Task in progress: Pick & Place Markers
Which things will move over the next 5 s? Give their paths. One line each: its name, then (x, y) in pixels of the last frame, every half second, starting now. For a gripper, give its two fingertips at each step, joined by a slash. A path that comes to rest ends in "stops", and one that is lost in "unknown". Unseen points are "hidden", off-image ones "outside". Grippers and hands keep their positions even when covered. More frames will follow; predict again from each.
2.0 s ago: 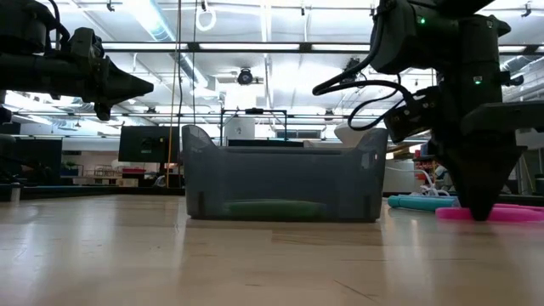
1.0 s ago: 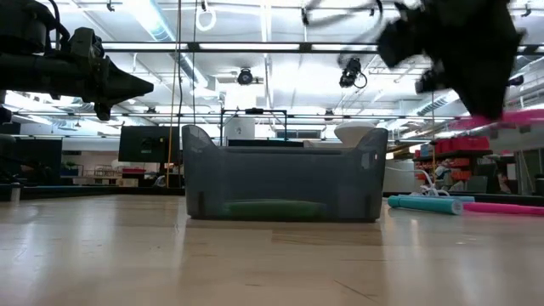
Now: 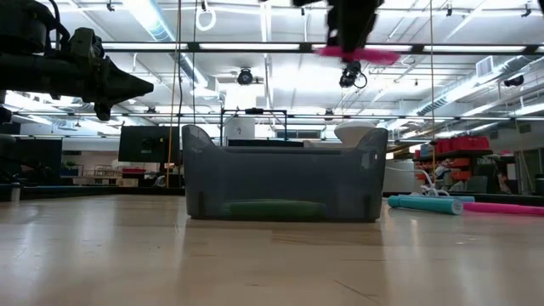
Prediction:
thick pink highlighter: (358, 54) (318, 94) (307, 147) (303, 183) (302, 199) (303, 207) stops
robot's right gripper: (347, 54)/(346, 56) (301, 91)/(301, 92) (292, 151)/(292, 152) (292, 187)/(293, 188) (291, 183)/(292, 185) (300, 167)/(300, 171) (316, 118)/(314, 125) (374, 105)/(375, 113) (434, 110)/(433, 117) (460, 110)/(461, 117) (488, 125)/(489, 132)

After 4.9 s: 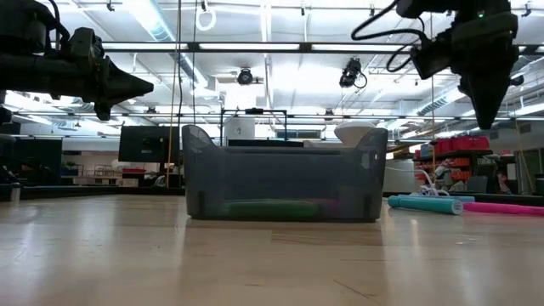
thin pink marker: (520, 210) (520, 210) (520, 210) (520, 210) (520, 210) (520, 210) (520, 210) (519, 206) (508, 178) (490, 124) (464, 103)
robot's right gripper: (485, 123)/(486, 130) (509, 136)/(510, 142) (524, 140)/(522, 146) (518, 157)/(521, 160) (536, 189)/(530, 187) (531, 212)/(529, 209) outside outside (522, 182)/(523, 182) (500, 122)/(500, 122) (480, 103)/(480, 104)

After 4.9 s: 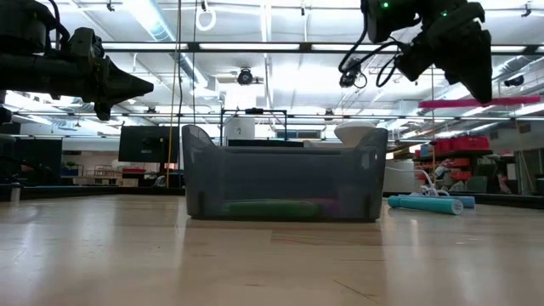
thin pink marker: (479, 102) (404, 109) (320, 118) (306, 132) (292, 146) (286, 162) (291, 182) (296, 201) stops
robot's right gripper: (490, 103)/(490, 103) (412, 110)/(412, 111) (328, 120)/(328, 120) (316, 116)/(316, 116) (296, 140)/(296, 140) (285, 173)/(285, 173) (288, 178)/(288, 177) (289, 176)/(289, 174) (283, 134)/(286, 136) (310, 106)/(318, 111) (370, 124)/(384, 128)

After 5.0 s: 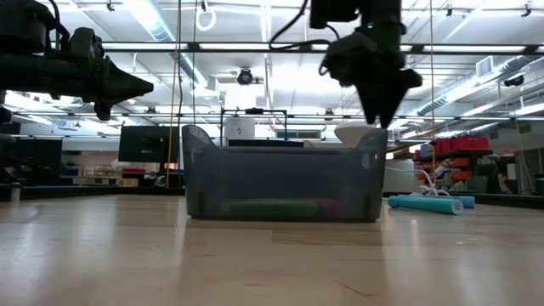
yellow marker: hidden hidden hidden hidden hidden hidden hidden hidden hidden (542, 158) (542, 116)
robot's right gripper: (370, 124)/(384, 128) (450, 132)/(468, 134) (533, 133)/outside outside outside outside outside outside outside outside outside

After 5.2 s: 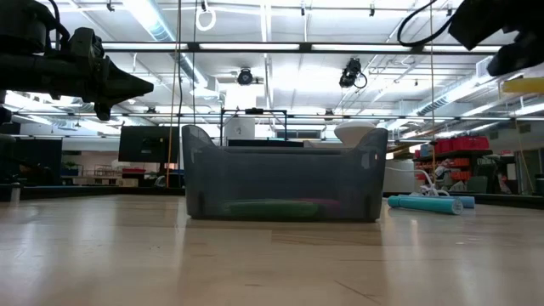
yellow marker: (542, 88) (496, 98) (378, 112) (306, 135) (298, 162) (290, 190) (287, 201) stops
robot's right gripper: outside (529, 102)/(527, 103) (374, 113)/(373, 114) (296, 132)/(296, 133) (288, 154)/(288, 154) (292, 188)/(292, 188) (288, 181)/(288, 180) (283, 143)/(285, 145) (273, 133)/(281, 136) (267, 133)/(279, 135) (292, 132)/(304, 134)

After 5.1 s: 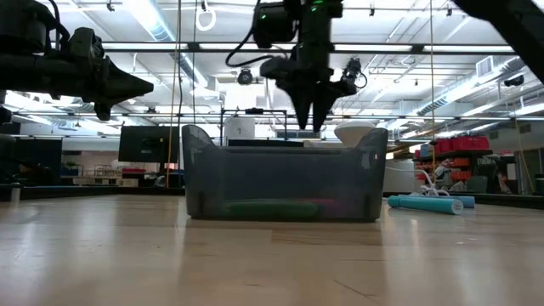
teal marker: (426, 204) (426, 204) (426, 204) (426, 204) (426, 204) (426, 204) (427, 204) (421, 169) (408, 123) (386, 106) (366, 114)
robot's right gripper: (302, 129)/(314, 131) (346, 123)/(359, 125) (392, 130)/(407, 131) (395, 151)/(411, 152) (412, 190)/(429, 190) (421, 214)/(437, 213) (422, 214)/(430, 214) (420, 178)/(426, 178) (408, 118)/(410, 120) (410, 105)/(409, 108) (352, 122)/(352, 123)

